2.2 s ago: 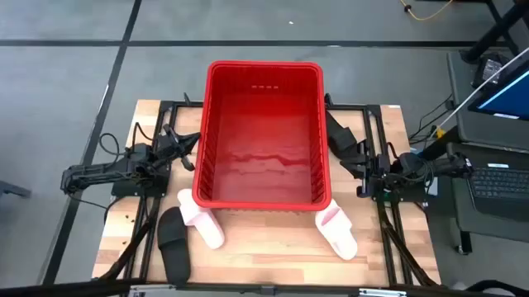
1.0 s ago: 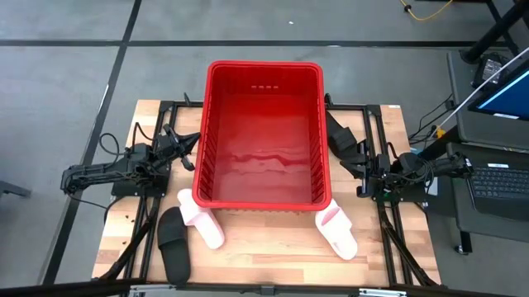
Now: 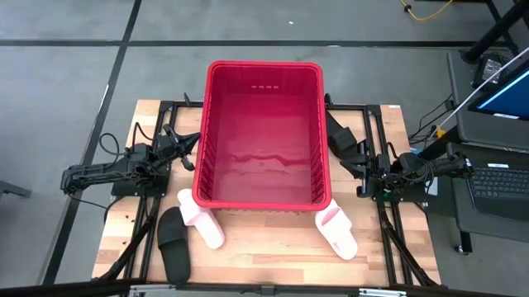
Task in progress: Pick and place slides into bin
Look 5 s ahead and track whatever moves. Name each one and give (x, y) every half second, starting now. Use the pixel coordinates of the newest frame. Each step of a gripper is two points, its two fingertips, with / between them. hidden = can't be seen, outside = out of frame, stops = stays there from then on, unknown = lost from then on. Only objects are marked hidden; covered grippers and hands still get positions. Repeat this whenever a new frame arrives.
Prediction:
robot's left gripper: (201, 134)/(201, 134) (201, 134)/(201, 134) (201, 134)/(201, 134) (200, 134)/(201, 134) (195, 128)/(195, 128) (194, 136)/(194, 136) (192, 136)/(192, 136) (178, 129)/(178, 129) (183, 132)/(183, 132) stops
robot's right gripper: (341, 163)/(341, 162) (341, 163)/(341, 162) (341, 163)/(341, 162) (341, 163)/(341, 162) (344, 160)/(344, 160) (349, 157)/(349, 156) (355, 150)/(355, 149) (351, 143)/(351, 143) (346, 132)/(346, 132) (359, 131)/(359, 131) (356, 144)/(356, 144)

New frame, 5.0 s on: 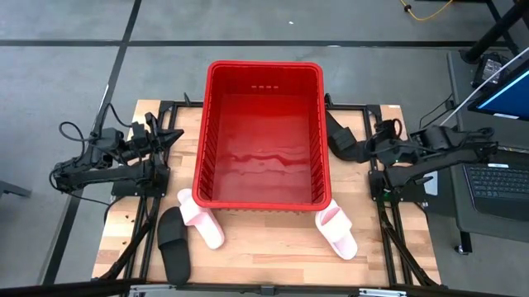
robot's left gripper: (184, 131)/(184, 131) (184, 141)/(184, 141) (196, 137)/(196, 137) (189, 135)/(189, 136) (187, 141)/(187, 141) (186, 151)/(186, 152) (182, 156)/(182, 162) (181, 169)/(181, 174) (180, 189)/(179, 193) (181, 198)/(180, 202) (184, 202)/(183, 206)
robot's right gripper: (356, 144)/(356, 144) (352, 149)/(352, 149) (342, 155)/(343, 155) (342, 152)/(342, 152) (337, 152)/(337, 152) (337, 153)/(337, 152) (337, 154)/(337, 154) (335, 155)/(335, 155) (330, 158)/(331, 158) stops

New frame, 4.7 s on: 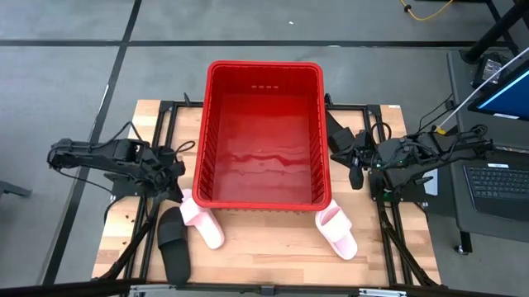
robot's left gripper: (182, 199)/(182, 203) (186, 200)/(185, 205) (184, 200)/(183, 205) (185, 197)/(185, 202) (184, 195)/(184, 200) (186, 202)/(185, 207) (190, 212)/(189, 216) (188, 214)/(187, 218) (186, 218)/(186, 219) (188, 218)/(188, 219) (193, 213)/(192, 216)

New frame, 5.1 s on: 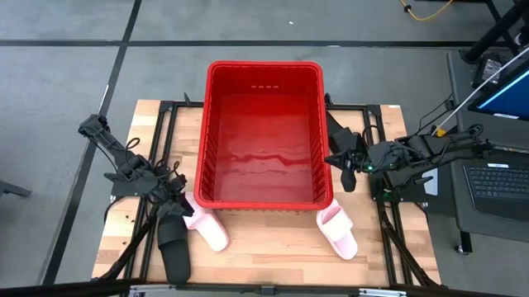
robot's left gripper: (193, 213)/(192, 216) (194, 212)/(192, 215) (194, 210)/(193, 213) (192, 210)/(191, 213) (186, 200)/(185, 204) (186, 199)/(185, 203) (185, 202)/(184, 207) (190, 209)/(189, 214) (188, 212)/(187, 217) (189, 214)/(189, 219) (192, 220)/(192, 224)

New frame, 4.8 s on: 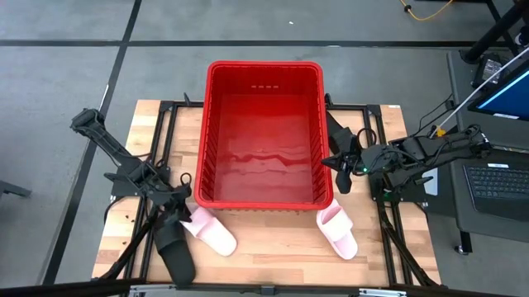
pink slide sandal: (207, 229) (208, 232) (208, 233) (208, 233) (208, 233) (208, 233) (209, 234) (207, 232) (203, 227) (195, 216) (181, 194)
robot's left gripper: (191, 218)/(191, 222) (190, 221)/(190, 224) (191, 221)/(191, 224) (191, 220)/(192, 224) (192, 221)/(192, 225) (193, 220)/(194, 224) (195, 224)/(195, 225) (194, 227)/(194, 227) (191, 224)/(191, 224) (183, 211)/(183, 211) (168, 190)/(168, 190)

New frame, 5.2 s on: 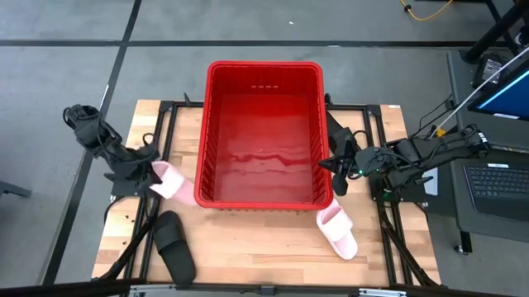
pink slide sandal: (175, 184) (174, 168) (174, 164) (172, 173) (161, 186) (156, 197) (171, 185) (183, 170) (200, 153) (213, 143) (224, 135)
robot's left gripper: (161, 182)/(161, 182) (163, 164)/(163, 164) (165, 159)/(165, 159) (159, 169)/(159, 170) (148, 178)/(148, 179) (141, 186)/(141, 186) (149, 179)/(149, 179) (160, 163)/(160, 163) (181, 150)/(181, 150) (193, 150)/(193, 150) (211, 134)/(211, 135)
robot's right gripper: (318, 164)/(318, 164) (318, 164)/(318, 164) (317, 164)/(317, 163) (317, 164)/(317, 163) (317, 164)/(317, 163) (317, 164)/(317, 163) (316, 163)/(316, 163) (315, 160)/(315, 160) (313, 155)/(313, 155) (310, 151)/(310, 151) (313, 142)/(313, 142)

